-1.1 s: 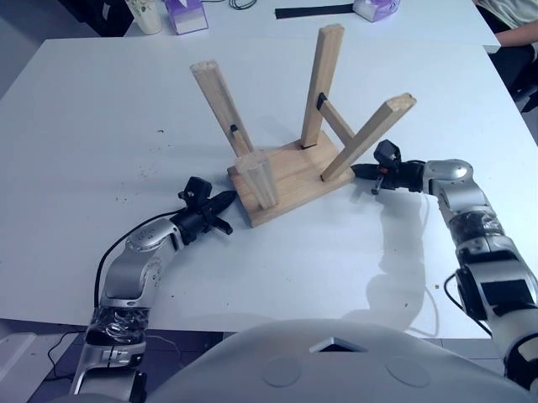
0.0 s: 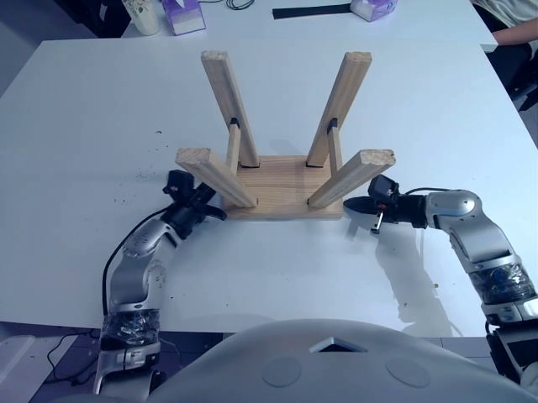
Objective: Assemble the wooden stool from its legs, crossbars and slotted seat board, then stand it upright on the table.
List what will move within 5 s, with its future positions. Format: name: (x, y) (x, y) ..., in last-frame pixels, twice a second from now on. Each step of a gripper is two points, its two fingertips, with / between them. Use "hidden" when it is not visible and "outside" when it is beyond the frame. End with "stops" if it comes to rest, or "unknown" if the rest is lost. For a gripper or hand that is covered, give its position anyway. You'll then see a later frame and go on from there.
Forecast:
wooden stool: (284, 156) (284, 156) (283, 156) (285, 158) (289, 160) (292, 160) (291, 158) (292, 158) (292, 158) (292, 158) (296, 154)
left gripper: (222, 174)/(224, 176) (191, 201)/(193, 203) (217, 209)/(219, 212) (219, 207)/(220, 210) (219, 207)/(221, 211) (209, 196)/(212, 200) (211, 202)/(214, 206) (216, 214)/(223, 226) (227, 204)/(234, 227) (235, 197)/(241, 216) (239, 198)/(246, 214)
right gripper: (343, 201)/(343, 204) (349, 206)/(349, 209) (342, 207)/(342, 210) (344, 209)/(344, 211) (354, 207)/(354, 210) (374, 191)/(374, 194) (370, 191)/(368, 196) (366, 196)/(361, 208) (359, 194)/(353, 217) (346, 195)/(338, 215) (351, 192)/(345, 208)

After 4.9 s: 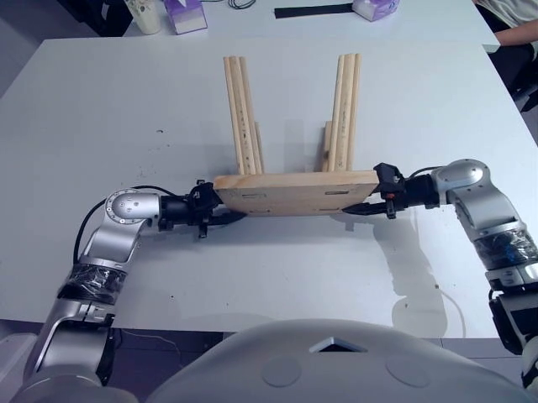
wooden stool: (294, 155) (304, 143) (293, 118) (281, 92) (273, 71) (273, 65) stops
left gripper: (240, 199)/(247, 214) (233, 194)/(242, 210) (220, 148)/(224, 152) (206, 102)/(207, 94) (196, 63)/(193, 46) (190, 60)/(187, 41) (145, 83)/(147, 60) (90, 100)/(117, 74) (69, 77)/(108, 59) (72, 80)/(113, 64) (77, 86)/(119, 71)
right gripper: (347, 194)/(341, 210) (376, 179)/(370, 194) (364, 137)/(361, 140) (353, 95)/(351, 87) (344, 60)/(344, 42) (352, 52)/(355, 32) (391, 46)/(388, 25) (422, 40)/(387, 30) (421, 19)/(382, 14) (417, 11)/(376, 10) (415, 8)/(373, 9)

